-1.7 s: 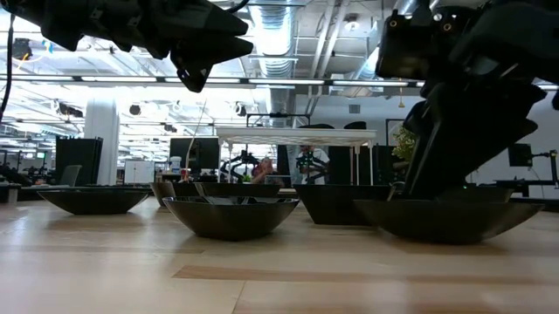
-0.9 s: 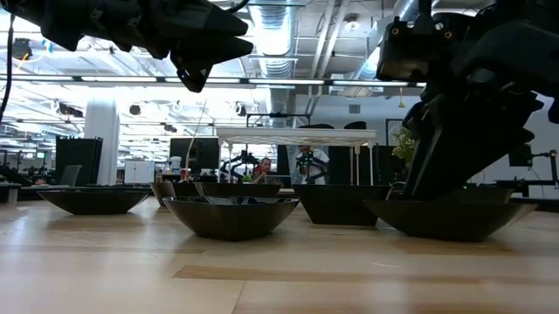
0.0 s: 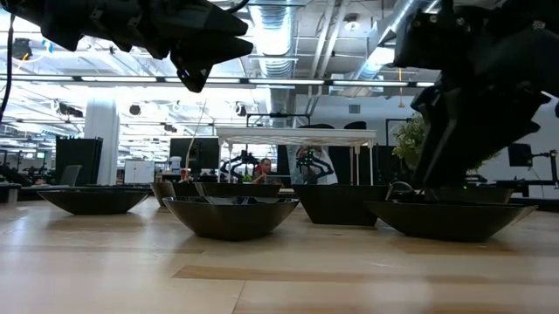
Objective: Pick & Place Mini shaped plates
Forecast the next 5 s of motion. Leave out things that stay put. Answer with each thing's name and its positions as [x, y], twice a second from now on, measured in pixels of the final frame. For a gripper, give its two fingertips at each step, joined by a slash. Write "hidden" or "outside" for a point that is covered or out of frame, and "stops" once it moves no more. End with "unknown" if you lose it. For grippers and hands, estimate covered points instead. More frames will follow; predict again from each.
black shallow mini plate: [451, 219] [451, 219] [452, 219] [476, 222] [492, 219] [502, 218] [509, 218] [515, 217] stops
robot's right gripper: [430, 186]/[418, 183] [430, 186]/[417, 182] [429, 208]/[413, 203] [457, 221]/[441, 218] [474, 224]/[467, 223] [482, 211]/[479, 210] [496, 213]/[490, 211] [467, 206]/[455, 199] [467, 205]/[436, 196] [457, 206]/[430, 200] [466, 214]/[435, 211]

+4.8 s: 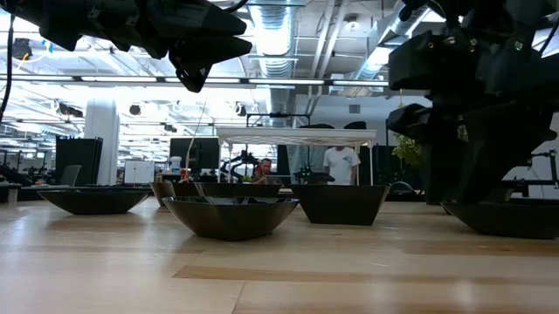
black shallow mini plate: [515, 217] [511, 212] [507, 207] [505, 209] [505, 216] [481, 197] [383, 117] [321, 87] [314, 104] [314, 110] [314, 111]
robot's right gripper: [462, 207]/[433, 204] [469, 230]/[436, 224] [467, 230]/[442, 226] [466, 220]/[443, 217] [457, 219]/[443, 216] [439, 189]/[439, 189] [360, 101]/[360, 101] [315, 73]/[315, 73] [318, 107]/[318, 107] stops

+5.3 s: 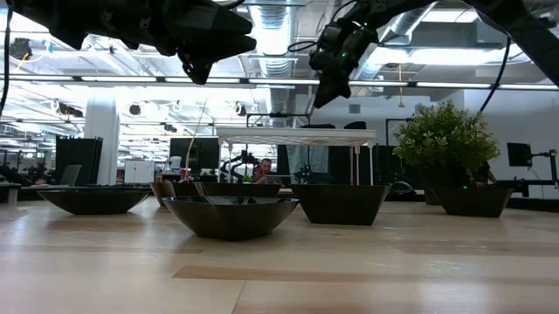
black shallow mini plate: [94, 201] [94, 201] [94, 201] [94, 201] [94, 201] [94, 201] [94, 201] [91, 201] [129, 145] [197, 56] [231, 50]
robot's left gripper: [256, 56]/[252, 43] [246, 50]/[241, 40] [167, 109]/[162, 103] [112, 167]/[115, 162] [90, 198]/[94, 194] [82, 212]/[87, 207] [86, 211]/[88, 208] [91, 207]/[91, 207] [111, 171]/[111, 171] [180, 64]/[180, 64] [212, 72]/[212, 72]
robot's right gripper: [315, 106]/[317, 107] [325, 64]/[326, 67] [388, 81]/[387, 84] [407, 84]/[403, 88] [407, 98]/[403, 102] [407, 100]/[402, 104] [407, 100]/[403, 104] [407, 100]/[403, 104] [404, 96]/[399, 100] [348, 56]/[350, 59] [338, 40]/[342, 42]

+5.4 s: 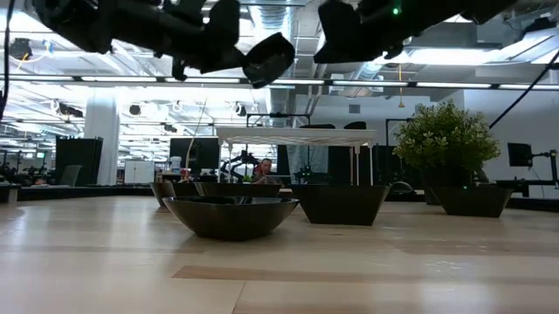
black shallow mini plate: [269, 60] [273, 59] [273, 60] [274, 60] [275, 60] [278, 59] [280, 57] [291, 56] [313, 54] [316, 65] [315, 89]
robot's left gripper: [249, 70]/[249, 70] [252, 68]/[252, 67] [252, 67]/[252, 67] [252, 67]/[252, 67] [253, 67]/[253, 67] [257, 64]/[257, 64] [257, 65]/[260, 64] [255, 68]/[261, 65] [232, 65]/[237, 62] [207, 46]/[206, 38] [206, 56]/[204, 48]
robot's right gripper: [316, 57]/[321, 57] [308, 35]/[317, 35] [290, 38]/[306, 41] [290, 51]/[304, 54] [288, 53]/[295, 54] [290, 51]/[292, 52] [291, 52]/[291, 52] [295, 55]/[295, 55] [321, 48]/[321, 48] [332, 68]/[332, 68] [307, 88]/[307, 88]

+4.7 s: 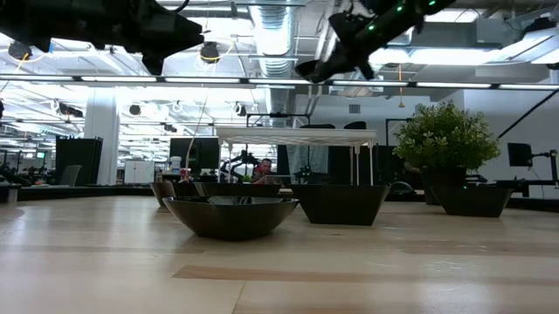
black shallow mini plate: [314, 71] [316, 106] [317, 123] hidden hidden hidden hidden hidden hidden hidden hidden
robot's left gripper: [204, 49]/[202, 42] [206, 56]/[204, 49] [208, 59]/[207, 52] [208, 59]/[207, 52] [210, 66]/[209, 59] [243, 61]/[240, 51] [244, 86]/[245, 77] [216, 97]/[215, 88] [213, 91]/[211, 80] stops
robot's right gripper: [319, 73]/[319, 73] [318, 109]/[318, 109] [321, 116]/[321, 117] [320, 117]/[323, 119] [318, 81]/[320, 83] [338, 41]/[336, 43] [342, 41]/[342, 44] [291, 94]/[292, 96] [278, 161]/[279, 163] [277, 175]/[278, 178] [281, 185]/[282, 189]

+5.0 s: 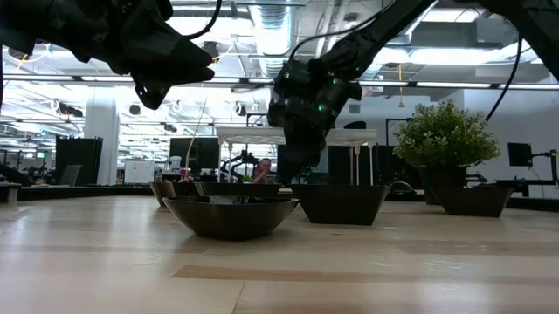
robot's right gripper: [279, 181]/[280, 185] [279, 187]/[280, 192] [280, 188]/[281, 193] [280, 192]/[281, 196] [280, 192]/[282, 196] [280, 193]/[282, 196] [278, 192]/[280, 196] [277, 192]/[279, 196] [277, 200]/[279, 202] [281, 203]/[283, 204] [279, 198]/[281, 198]

